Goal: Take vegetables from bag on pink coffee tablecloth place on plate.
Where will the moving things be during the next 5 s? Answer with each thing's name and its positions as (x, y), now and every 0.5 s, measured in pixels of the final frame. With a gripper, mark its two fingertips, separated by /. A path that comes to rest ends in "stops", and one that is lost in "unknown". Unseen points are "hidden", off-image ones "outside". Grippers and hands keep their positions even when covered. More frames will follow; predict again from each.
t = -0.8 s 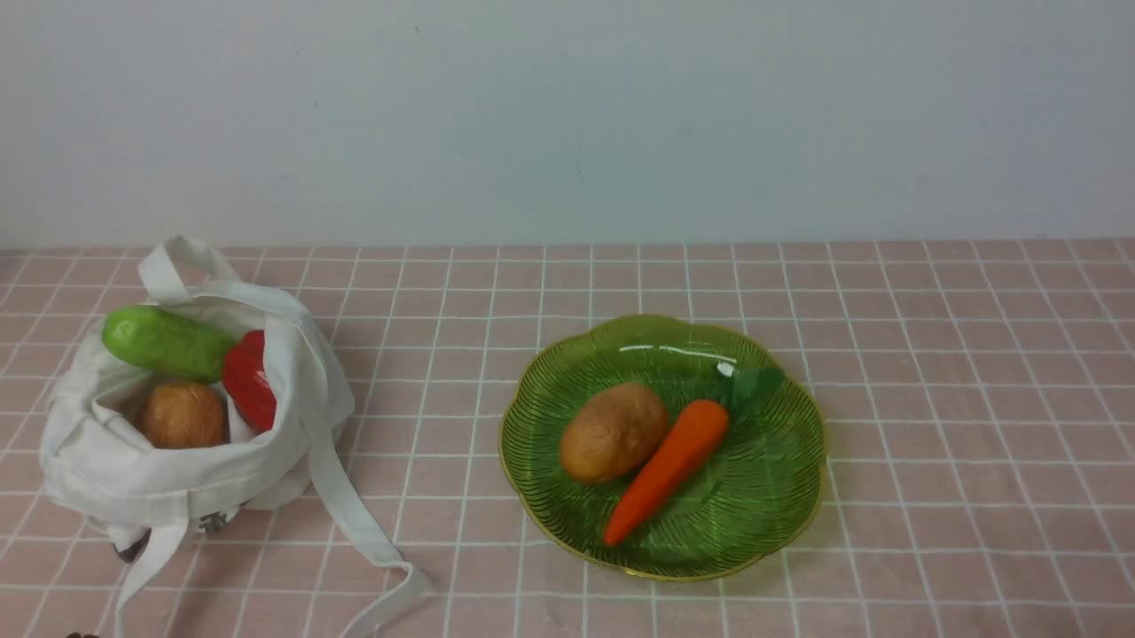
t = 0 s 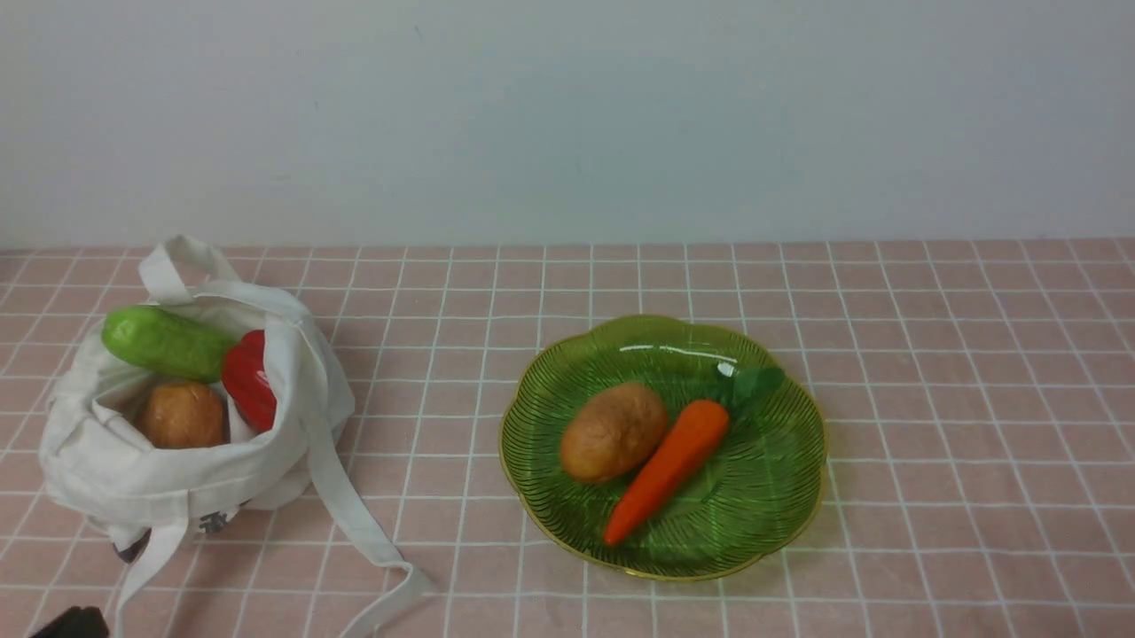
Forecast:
green cucumber: (168, 344) (168, 344) (168, 344) (168, 344) (168, 344) (168, 344) (183, 340) (153, 358) (372, 320) (608, 293) (623, 360)
robot's left gripper: outside outside (121, 374)/(121, 374) (106, 323)/(108, 323) (84, 296)/(120, 296) (92, 332)/(162, 338) (137, 325)/(180, 332) (109, 338)/(157, 341) (165, 245)/(219, 250) (556, 258)/(602, 277) (563, 351)/(608, 370)

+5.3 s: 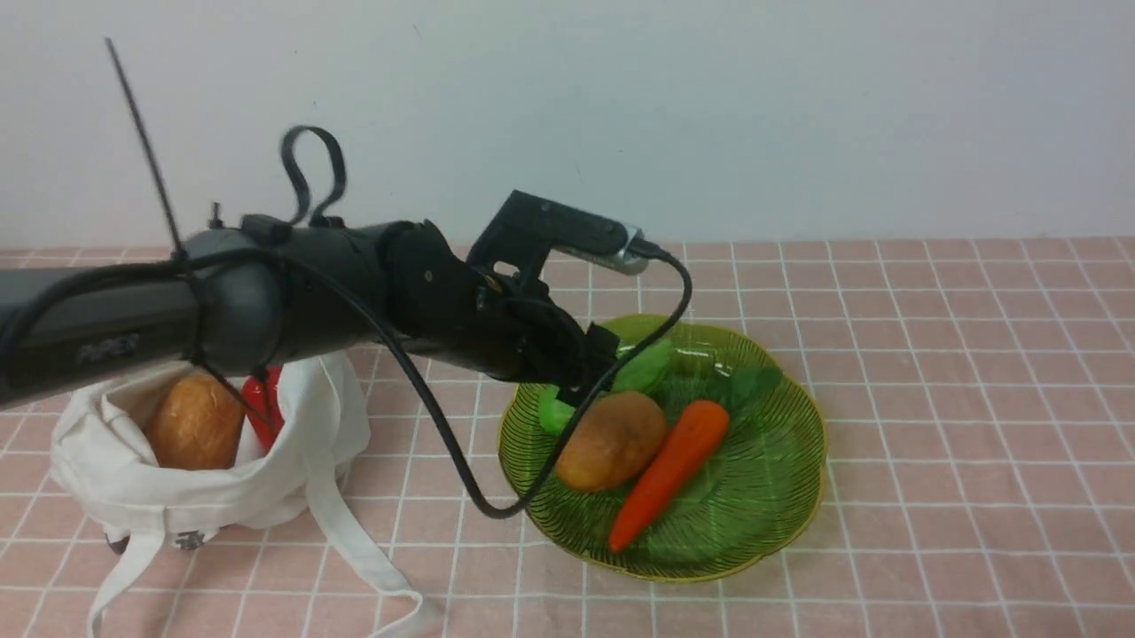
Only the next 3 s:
robot's left gripper: (540, 348)/(616, 380) (389, 134)/(392, 135) outside outside (34, 588)/(34, 588) outside outside

